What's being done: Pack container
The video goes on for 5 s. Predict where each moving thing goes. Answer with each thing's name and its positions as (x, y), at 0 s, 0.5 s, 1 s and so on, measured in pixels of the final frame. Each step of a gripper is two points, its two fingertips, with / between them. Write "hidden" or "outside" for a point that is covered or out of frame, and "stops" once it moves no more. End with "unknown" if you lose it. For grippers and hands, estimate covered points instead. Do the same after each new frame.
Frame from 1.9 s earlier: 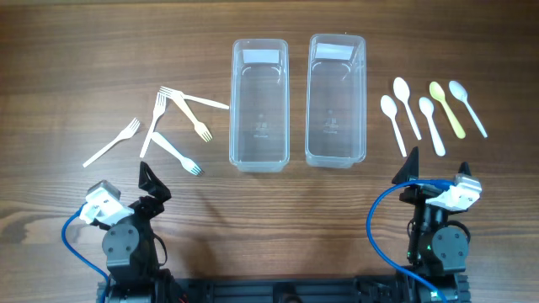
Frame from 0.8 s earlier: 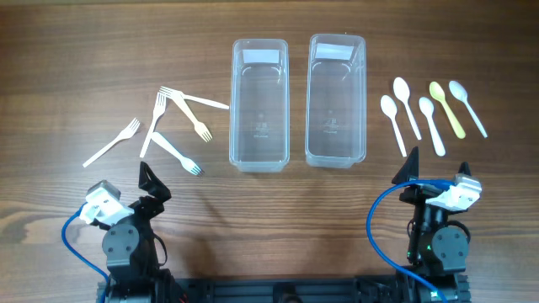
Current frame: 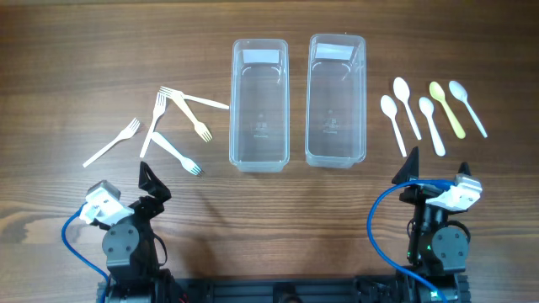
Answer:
white plastic spoon: (393, 124) (393, 124) (393, 124) (393, 124) (393, 124) (393, 124) (393, 124) (395, 124) (406, 105) (374, 81) (343, 104)
robot's left gripper: (107, 186)/(143, 164) (113, 182)/(150, 162) (96, 148)/(139, 127) (97, 95)/(140, 74) (97, 96)/(141, 76) (98, 99)/(141, 78) (100, 105)/(143, 84) stops
robot's right gripper: (416, 148)/(461, 162) (384, 151)/(409, 158) (386, 100)/(432, 104) (406, 99)/(449, 105) (397, 126)/(431, 125) (385, 126)/(412, 121) (388, 126)/(406, 122) (392, 128)/(402, 127) (400, 122)/(401, 122) (368, 87)/(369, 87) (331, 110)/(335, 111)

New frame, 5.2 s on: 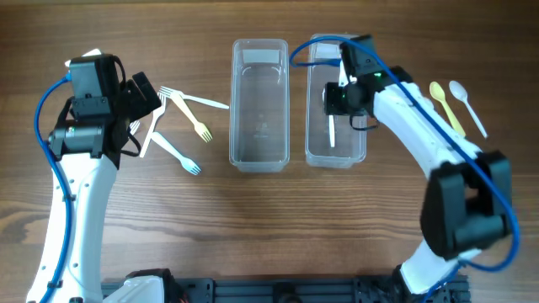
white plastic spoon: hidden (407, 106) (407, 106) (400, 108) (396, 99) (372, 67) (350, 89) (328, 111) (319, 120) stops
robot's right gripper: (328, 105)/(342, 105) (403, 84)/(434, 76) (388, 115)/(413, 109) (395, 112)/(406, 110) (402, 109)/(403, 109) (349, 82)/(350, 82) (325, 108)/(337, 110) (403, 78)/(427, 77) (429, 115)/(450, 116) (427, 123)/(436, 123) (429, 125)/(433, 125)

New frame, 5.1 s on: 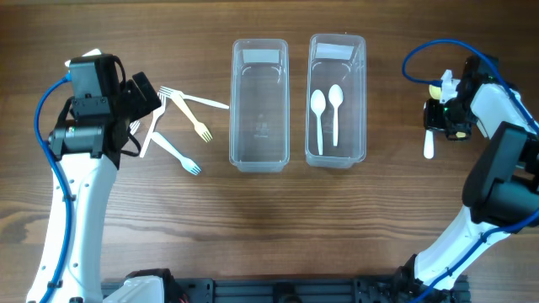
wide-handled white spoon: (430, 129) (429, 129) (428, 129) (427, 128) (426, 128) (377, 96) (342, 104) (331, 118) stops
robot's right gripper: (428, 125)/(432, 126) (415, 89)/(427, 89) (420, 124)/(439, 128) (428, 125)/(431, 126) (426, 123)/(428, 123) (393, 83)/(395, 84) (331, 100)/(333, 100) (393, 60)/(423, 58) (439, 102)/(464, 102) (433, 108)/(454, 107) (437, 115)/(442, 115)

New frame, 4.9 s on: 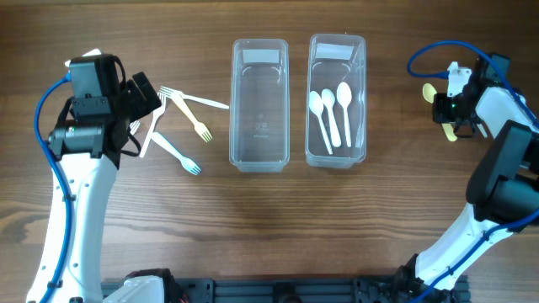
yellow plastic spoon: (440, 111) (422, 103) (368, 70) (335, 113) stops
translucent white spoon: (467, 107) (467, 107) hidden (467, 107) (467, 107) (466, 107) (461, 108) (455, 109) (457, 109) (460, 109) (454, 101)
robot's right gripper: (436, 113)/(444, 113) (436, 117)/(440, 118) (365, 67)/(369, 67) (330, 90)/(353, 91) (463, 74)/(495, 76) (452, 107)/(479, 106) (457, 110)/(475, 109) (456, 108)/(460, 110) (447, 72)/(461, 73) (455, 116)/(469, 120) (457, 117)/(459, 118)

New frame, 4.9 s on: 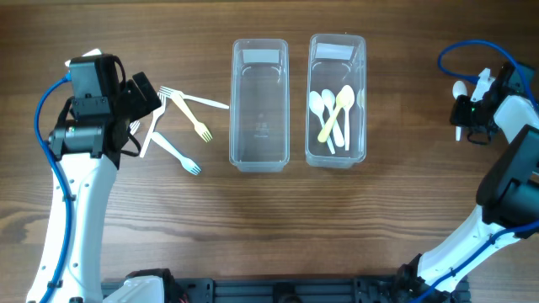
translucent white spoon: (459, 109) (424, 51) (379, 76) (336, 98) stops
light blue plastic fork: (177, 154) (177, 154) (177, 154) (177, 154) (177, 154) (177, 154) (177, 154) (176, 156) (205, 121) (239, 100) (267, 113)
robot's left gripper: (100, 107)/(144, 87) (100, 107)/(144, 87) (99, 108)/(142, 87) (97, 102)/(140, 82) (130, 131)/(165, 108) (163, 163)/(178, 138) (165, 149)/(173, 139) (168, 151)/(169, 151) (181, 117)/(181, 117) (249, 83)/(249, 83) (236, 91)/(251, 96)
robot's right gripper: (457, 117)/(461, 118) (428, 65)/(430, 65) (334, 98)/(338, 98) (359, 74)/(391, 72) (470, 74)/(509, 88) stops

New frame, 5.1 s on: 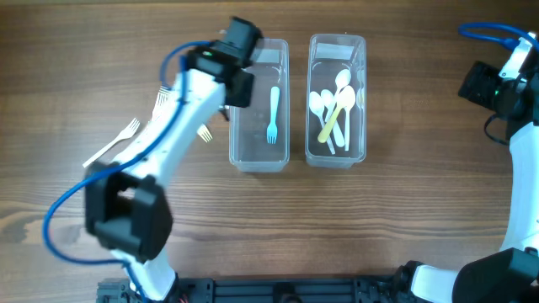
yellow plastic fork: (191, 117) (191, 117) (191, 119) (194, 117) (213, 102) (258, 118) (254, 130) stops
robot's left gripper: (216, 89)/(237, 93) (170, 109)/(189, 95) (183, 116)/(195, 107) (188, 116)/(189, 115) (199, 94)/(200, 94) (261, 106)/(267, 107) (182, 89)/(220, 97) (71, 114)/(101, 123) (105, 127)/(125, 137) (112, 136)/(129, 145) (122, 136)/(126, 138)

